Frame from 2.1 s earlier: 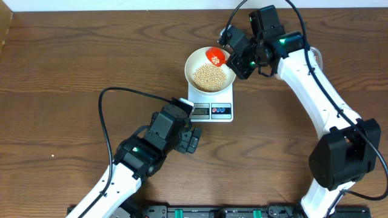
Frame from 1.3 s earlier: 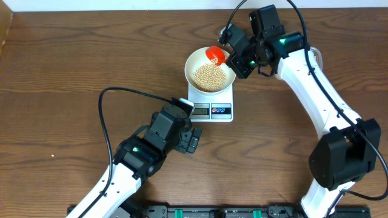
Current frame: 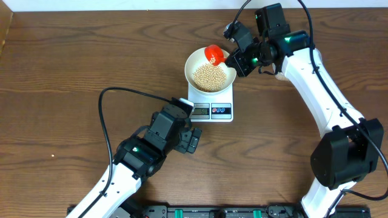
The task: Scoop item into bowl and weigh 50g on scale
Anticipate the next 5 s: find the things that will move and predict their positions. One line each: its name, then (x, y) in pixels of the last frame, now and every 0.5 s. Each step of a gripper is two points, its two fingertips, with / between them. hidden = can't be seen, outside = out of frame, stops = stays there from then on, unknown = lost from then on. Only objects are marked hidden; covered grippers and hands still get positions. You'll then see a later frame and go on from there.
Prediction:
red measuring scoop: (219, 56) (218, 57) (252, 51) (297, 44) (314, 50) (312, 58) hidden hidden (303, 46) (295, 64) (296, 70)
robot's right gripper: (227, 62)/(227, 62) (226, 62)/(226, 62) (256, 47)/(256, 47) (318, 44)/(318, 44) (327, 64)/(327, 64) (307, 65)/(307, 65) (300, 61)/(300, 61) (297, 61)/(297, 61) (301, 53)/(301, 53) (294, 67)/(294, 67) (287, 68)/(299, 80)

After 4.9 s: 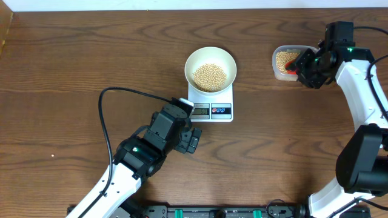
robot's right gripper: (287, 67)/(298, 78) (292, 76)/(307, 91) (295, 73)/(322, 82) (347, 86)/outside (354, 113)/outside (331, 107)/(378, 110) (304, 117)/(343, 117) (297, 120)/(333, 120) stops

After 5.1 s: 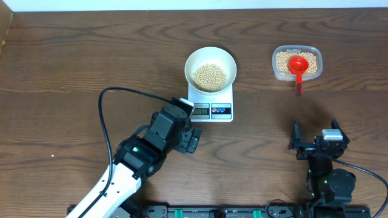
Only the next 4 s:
robot's left gripper: (169, 119)/(196, 131) (161, 118)/(189, 128) (121, 100)/(154, 104) (107, 118)/(139, 119) (110, 122)/(141, 123) stops

